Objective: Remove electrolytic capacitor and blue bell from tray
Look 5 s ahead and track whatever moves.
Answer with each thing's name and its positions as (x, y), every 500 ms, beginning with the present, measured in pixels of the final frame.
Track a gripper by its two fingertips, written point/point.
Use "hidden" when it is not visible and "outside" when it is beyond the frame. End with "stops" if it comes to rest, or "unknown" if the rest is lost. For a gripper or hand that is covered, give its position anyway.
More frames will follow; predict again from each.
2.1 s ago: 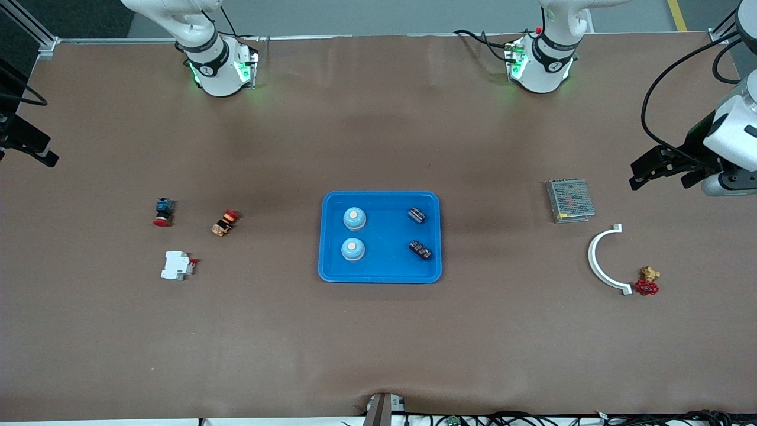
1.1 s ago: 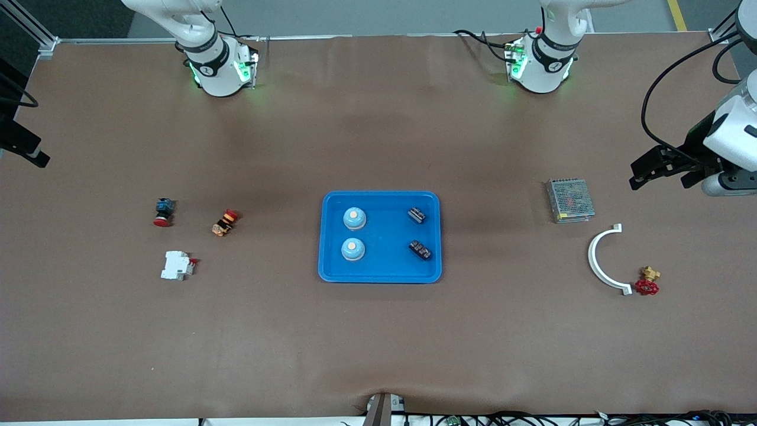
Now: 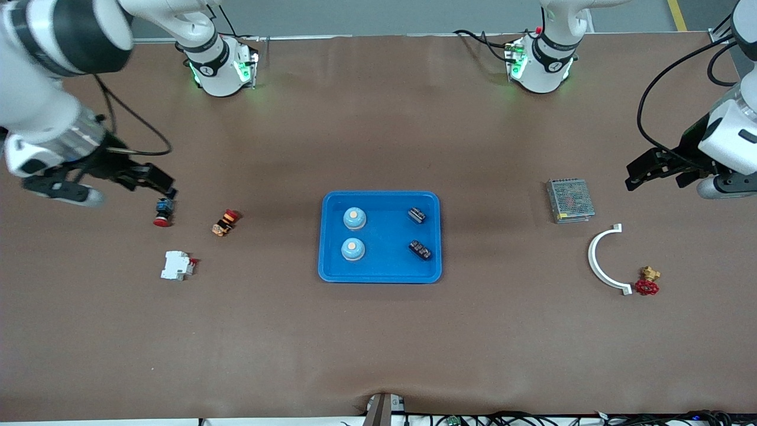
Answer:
blue bell: (352, 248) (352, 248) (352, 248) (352, 248) (352, 248) (352, 248) (352, 248) (352, 249) (352, 250) (352, 252) (325, 260)
robot's left gripper: (629, 187)/(675, 184) (565, 196)/(604, 183) (487, 208)/(518, 184) (449, 245)/(471, 218) (428, 263)/(447, 236) (417, 262)/(435, 237) (414, 266)/(431, 241) (409, 266)/(427, 243) (409, 266)/(427, 243) (413, 262)/(422, 250) (414, 265)/(420, 257)
robot's right gripper: (137, 187)/(173, 195) (225, 189)/(258, 200) (282, 217)/(313, 229) (325, 233)/(354, 247) (334, 239)/(361, 253) (340, 238)/(367, 251) (341, 239)/(368, 252) (343, 239)/(369, 252) (346, 242)/(367, 252) (348, 245)/(366, 254) (333, 245)/(353, 254)

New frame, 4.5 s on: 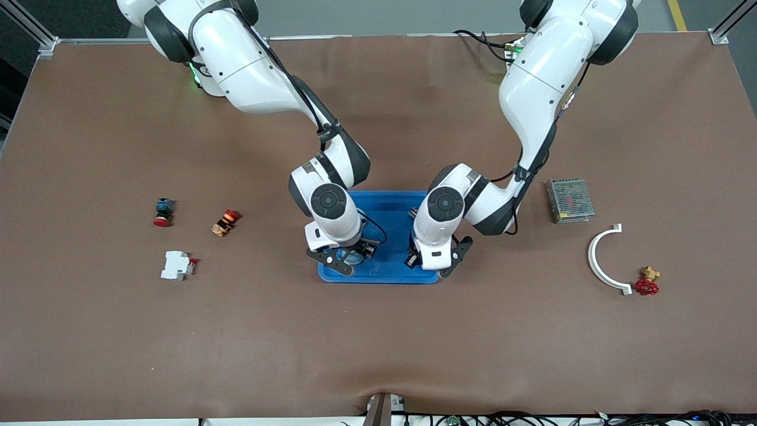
blue bell: (352, 252) (322, 260) (291, 269) (233, 275) (170, 280) (132, 276) (119, 267) (120, 261) stops
robot's left gripper: (413, 262)/(422, 251) (413, 266)/(420, 258) (426, 270)/(432, 261) (457, 263)/(467, 255) (491, 256)/(503, 250) (533, 252)/(545, 248) (558, 259)/(570, 256) (559, 262)/(571, 260) (570, 268)/(581, 267) (562, 270)/(573, 269) (559, 271)/(570, 270)
robot's right gripper: (347, 245)/(366, 254) (330, 246)/(350, 254) (285, 260)/(308, 264) (224, 276)/(249, 275) (159, 281)/(183, 275) (113, 280)/(135, 270) (108, 270)/(128, 259) (112, 263)/(131, 253) stops

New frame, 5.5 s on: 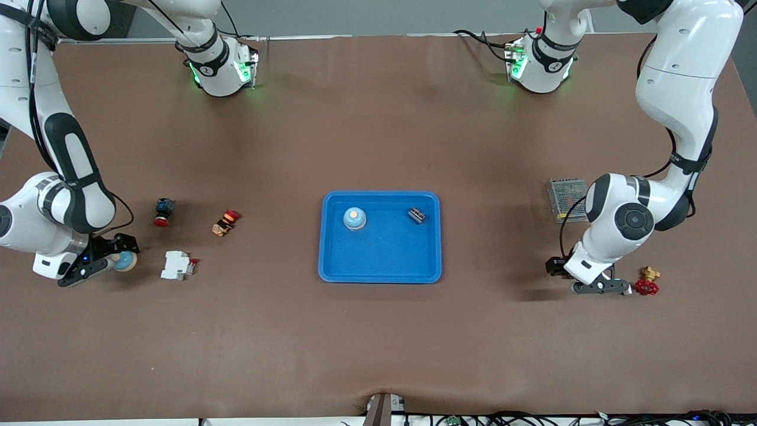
robot's left gripper: (553, 273)/(581, 272) (558, 271)/(592, 267) (537, 263)/(570, 246) (480, 249)/(504, 221) (432, 249)/(448, 218) (416, 246)/(430, 217) (416, 246)/(428, 219) (414, 241)/(427, 214) (409, 237)/(422, 211) stops
robot's right gripper: (109, 263)/(135, 250) (99, 268)/(128, 254) (125, 274)/(158, 265) (173, 267)/(206, 269) (199, 256)/(229, 270) (229, 243)/(258, 257) (277, 226)/(305, 242) (314, 217)/(339, 234) (332, 213)/(357, 230) (341, 214)/(365, 231) (344, 212)/(368, 228)

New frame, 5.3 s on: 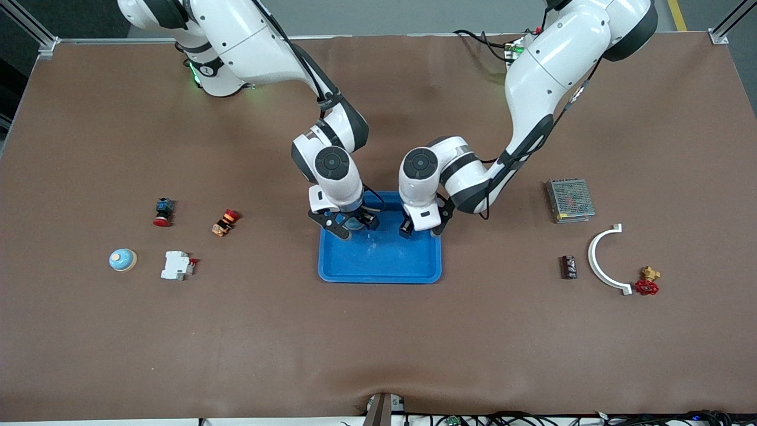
blue bell: (354, 218) (354, 218) (354, 218) (352, 220) (349, 221) (279, 238) (200, 258) (143, 267) (122, 284) (101, 301) (104, 299)
robot's left gripper: (408, 233)/(419, 211) (411, 229)/(416, 220) (419, 241)/(424, 231) (456, 256)/(462, 246) (517, 260)/(526, 251) (593, 261)/(605, 256) (631, 263)/(643, 261) (626, 270)/(638, 268) (626, 268)/(637, 266) (621, 265)/(632, 264) (620, 266)/(631, 264)
robot's right gripper: (345, 211)/(369, 226) (344, 211)/(369, 226) (343, 211)/(367, 226) (347, 214)/(364, 225) (342, 216)/(361, 226) (280, 230)/(304, 236) (191, 256)/(216, 254) (129, 270)/(153, 262) (115, 291)/(138, 280) (89, 308)/(113, 294) (95, 305)/(117, 292)

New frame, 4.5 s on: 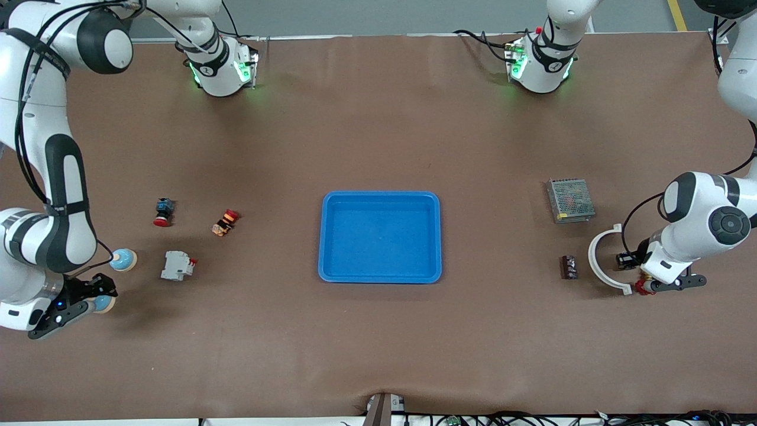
blue bell: (101, 301) (104, 299) (108, 299) (110, 299) (112, 299) (113, 299) stops
robot's left gripper: (621, 265)/(633, 264) (620, 266)/(631, 264) (615, 267)/(638, 263) (618, 268)/(649, 263) (632, 267)/(665, 261) (681, 254)/(715, 251) (698, 249)/(736, 248) (723, 237)/outside (748, 205)/outside (726, 195)/outside (703, 199)/(750, 191)
robot's right gripper: (90, 307)/(114, 294) (94, 305)/(116, 292) (97, 305)/(119, 292) (100, 306)/(121, 293) (102, 306)/(123, 293) (100, 307)/(129, 291) (103, 300)/(132, 286) (100, 301)/(130, 286) (122, 291)/(128, 289) (127, 292)/(128, 291) (129, 293)/(129, 292)

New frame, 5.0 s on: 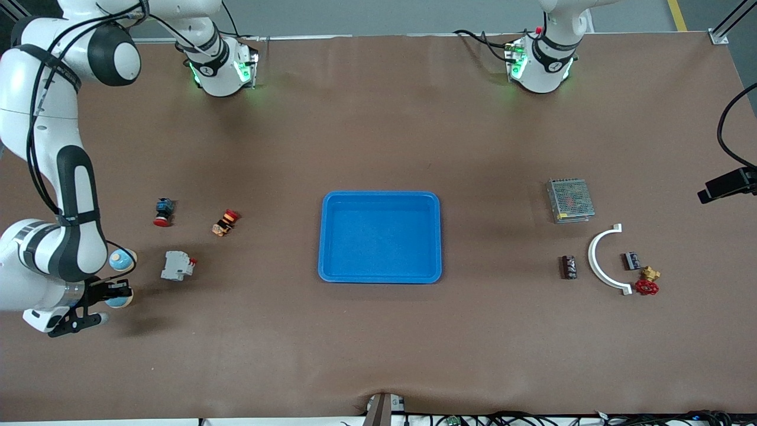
robot's left gripper: (702, 199)/(749, 191) (680, 196)/(725, 191) (677, 188)/(724, 182) (651, 185)/(699, 180) (656, 183)/(704, 177) (661, 171)/(710, 164) (667, 171)/(715, 164) (647, 182)/(694, 177) (654, 182)/(702, 177) stops
robot's right gripper: (128, 293)/(129, 293) (125, 293)/(125, 293) (123, 293)/(124, 293) (121, 293)/(121, 293) (119, 296)/(119, 296) (133, 295)/(133, 295) (149, 297)/(149, 297) (117, 281)/(117, 281) (73, 229)/(85, 229) (14, 192)/(62, 197) (9, 152)/(59, 158)

